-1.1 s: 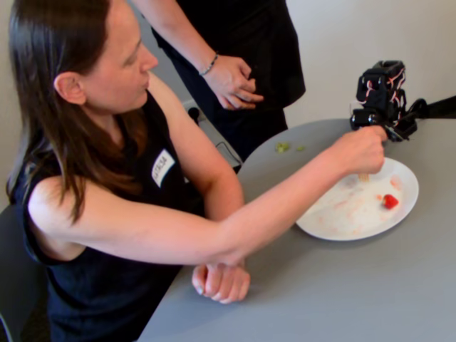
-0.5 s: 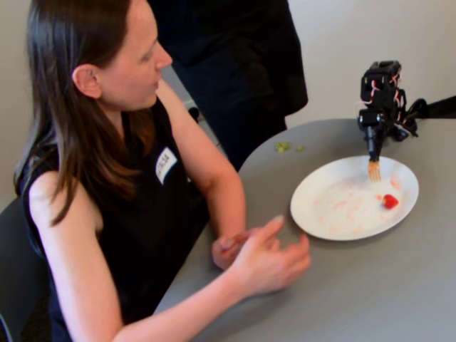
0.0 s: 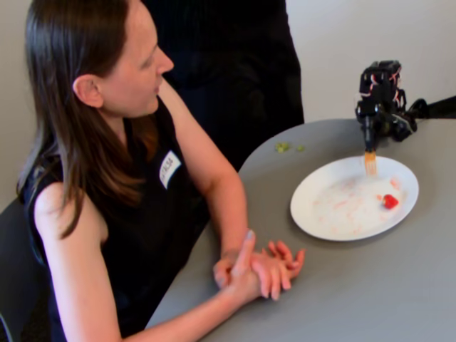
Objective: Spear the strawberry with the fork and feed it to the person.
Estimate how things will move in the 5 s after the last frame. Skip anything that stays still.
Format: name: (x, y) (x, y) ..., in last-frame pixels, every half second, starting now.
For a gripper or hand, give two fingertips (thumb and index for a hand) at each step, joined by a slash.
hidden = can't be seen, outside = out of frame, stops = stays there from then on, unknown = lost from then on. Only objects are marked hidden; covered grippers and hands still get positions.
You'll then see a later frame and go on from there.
red strawberry: (390, 202) (390, 202) (390, 202) (390, 203) (389, 206) (389, 206) (389, 204) (387, 192) (357, 135) (272, 24) hidden
small wooden fork: (370, 157) (362, 126) (393, 169) (385, 175) (390, 182) (386, 173) (390, 182) (391, 178) (363, 121) (285, 23) (249, 37)
black robot gripper: (367, 151)/(373, 151) (359, 120)/(365, 120) (389, 164)/(395, 163) (382, 174)/(388, 173) (387, 181)/(393, 180) (383, 171)/(389, 171) (387, 181)/(393, 181) (388, 177)/(393, 176) (360, 119)/(364, 117) (286, 27)/(284, 19) (250, 41)/(249, 33)
seated person's left hand in the image: (251, 232)/(286, 247) (254, 242)/(281, 255) stops
seated person's right hand in the image: (222, 286)/(266, 296) (222, 289)/(249, 298) stops
standing person's hand with bracelet: outside (248, 13)/(240, 33) (247, 85)/(247, 94) (244, 85)/(243, 95) (237, 85)/(236, 94) (238, 83)/(237, 93) outside outside outside outside outside

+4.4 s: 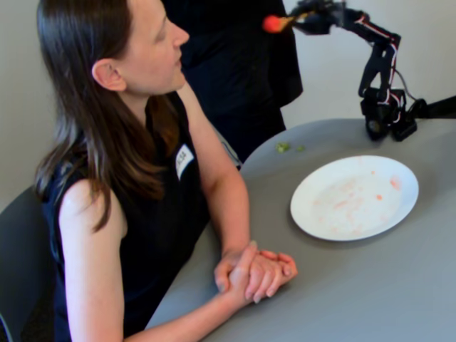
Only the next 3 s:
small wooden fork: (292, 20) (256, 35) (220, 49) hidden hidden hidden (368, 138)
black robot gripper: (293, 24)/(291, 16) (258, 38)/(256, 31) (222, 52)/(221, 45) outside outside outside (366, 133)/(372, 133)

